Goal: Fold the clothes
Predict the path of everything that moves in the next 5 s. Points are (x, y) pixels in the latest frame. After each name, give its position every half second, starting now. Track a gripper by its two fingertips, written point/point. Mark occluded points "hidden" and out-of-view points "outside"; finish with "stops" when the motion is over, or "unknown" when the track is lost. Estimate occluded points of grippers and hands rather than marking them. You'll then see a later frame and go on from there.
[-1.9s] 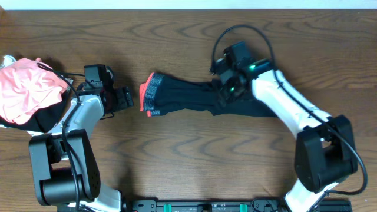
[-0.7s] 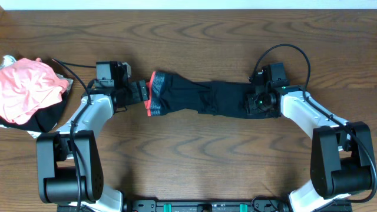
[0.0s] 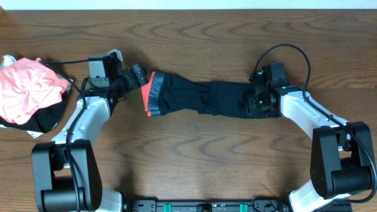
dark leggings with red waistband: (209, 97) (209, 97) (212, 97) (215, 97) (205, 94) (194, 94) (182, 94) (179, 94) (202, 95) (226, 96) (245, 99)
robot's left gripper: (124, 79)/(146, 70) (139, 93)/(157, 83) (161, 98)/(173, 92) (163, 98)/(164, 97) (145, 87)/(145, 86) (130, 106)/(130, 106) (102, 96)/(103, 96) (151, 77)/(152, 77) (196, 90)/(196, 90) (225, 82)/(226, 82) (237, 92)/(243, 94)
robot's right gripper: (244, 106)/(257, 104) (244, 106)/(257, 104) (243, 106)/(257, 104) (243, 106)/(257, 105) (239, 92)/(256, 90) (245, 83)/(263, 81) (276, 86)/(295, 88) (276, 89)/(294, 91) (271, 90)/(288, 92) (267, 90)/(285, 91) (265, 91)/(283, 92)

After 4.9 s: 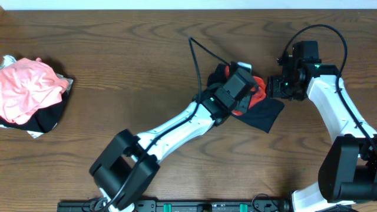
dark leggings with red waistband: (245, 99) (245, 100) (245, 100) (245, 100) (245, 100) (239, 96) (225, 87) (211, 77) (190, 82) (181, 82) (144, 82)
robot's left gripper: (239, 89)/(245, 91) (224, 87)/(233, 91) (208, 78)/(221, 82) (224, 76)/(237, 82) (238, 86)/(252, 94) (238, 88)/(253, 97) (231, 86)/(232, 87) (220, 29)/(221, 29) (177, 10)/(177, 10) (169, 10)/(170, 10) (102, 11)/(104, 11)
robot's right gripper: (265, 91)/(283, 92) (265, 92)/(285, 93) (265, 94)/(290, 95) (280, 96)/(308, 104) (282, 96)/(309, 105) (282, 96)/(309, 105) (282, 96)/(308, 105) (277, 95)/(301, 102) (246, 93)/(263, 89) (233, 92)/(254, 80) (227, 90)/(248, 79)

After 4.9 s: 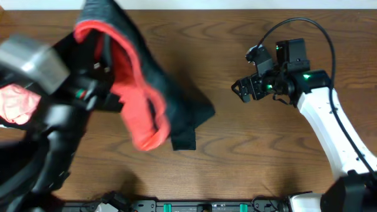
dark leggings with red waistband: (144, 82) (144, 81) (142, 79) (141, 79) (141, 79) (145, 79) (161, 75) (176, 80) (190, 88) (201, 96) (210, 74)
robot's left gripper: (106, 9)/(107, 10) (113, 8)/(114, 8) (112, 8)/(114, 8) (112, 8)/(114, 8) (112, 8)/(114, 8) (113, 9)/(115, 10) (119, 11)/(121, 11) (141, 10)/(142, 11) (167, 34)/(168, 35) (132, 48)/(134, 49) (150, 19)/(151, 19)
robot's right gripper: (231, 88)/(253, 77) (209, 108)/(224, 92) (194, 114)/(202, 92) (187, 114)/(192, 93) (186, 113)/(191, 96) (192, 102)/(192, 102) (261, 64)/(261, 64) (312, 68)/(312, 68) (341, 73)/(341, 73) (370, 87)/(370, 87) (362, 87)/(362, 87)

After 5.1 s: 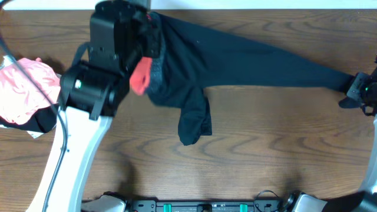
dark leggings with red waistband: (212, 68) (203, 71) (202, 72) (200, 74) (198, 76) stops
robot's left gripper: (143, 17)/(144, 17) (131, 24)/(132, 24) (131, 26)/(132, 26) (129, 20)/(131, 20) (123, 33)/(138, 33) (132, 25)/(139, 25) (142, 47)/(148, 47) (137, 55)/(143, 55) (131, 59)/(138, 59) stops
robot's right gripper: (360, 86)/(360, 86) (338, 80)/(338, 80) (328, 84)/(328, 84) (307, 63)/(322, 66) (291, 69)/(317, 75) (291, 91)/(301, 94) (290, 95)/(300, 97) (290, 94)/(300, 97) (302, 67)/(302, 67) (296, 72)/(296, 72) (303, 66)/(305, 67)

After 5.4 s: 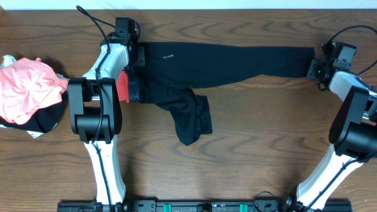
dark leggings with red waistband: (197, 75) (195, 75) (195, 75) (195, 75) (195, 75) (195, 75) (195, 75) (196, 75) (201, 78) (208, 79) (213, 80)
robot's left gripper: (128, 61)/(139, 61) (115, 52)/(135, 51) (110, 77)/(133, 77) (119, 101)/(140, 100) stops
robot's right gripper: (312, 68)/(318, 69) (311, 55)/(326, 59) (268, 83)/(281, 85) (233, 104)/(245, 103) (209, 130)/(221, 126) (208, 131)/(220, 127) (204, 132)/(211, 130) (211, 132)/(211, 132) (269, 104)/(269, 104) (313, 105)/(313, 105) (338, 114)/(338, 114)

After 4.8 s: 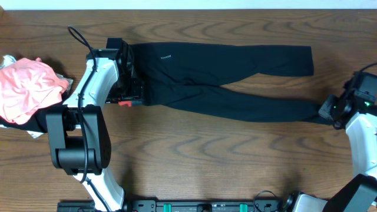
dark leggings with red waistband: (211, 79) (214, 81) (214, 81) (214, 81) (214, 81) (214, 81) (214, 81) (216, 82) (213, 85) (208, 90) (205, 92)
robot's left gripper: (119, 101)/(141, 100) (127, 103)/(141, 101) (133, 103)/(146, 102) (143, 105)/(144, 105) (121, 80)/(122, 80) (131, 102)/(144, 99) (147, 104)/(157, 101) (154, 102)/(155, 102) (128, 81)/(128, 81) (123, 100)/(126, 98) (123, 100)/(126, 99)
robot's right gripper: (332, 112)/(332, 112) (338, 114)/(338, 114) (338, 114)/(338, 114) (337, 113)/(337, 113) (337, 113)/(337, 113) (336, 113)/(336, 113) (336, 113)/(336, 113) (336, 113)/(336, 113) (335, 113)/(335, 113) (336, 111)/(336, 111) (340, 93)/(350, 99)

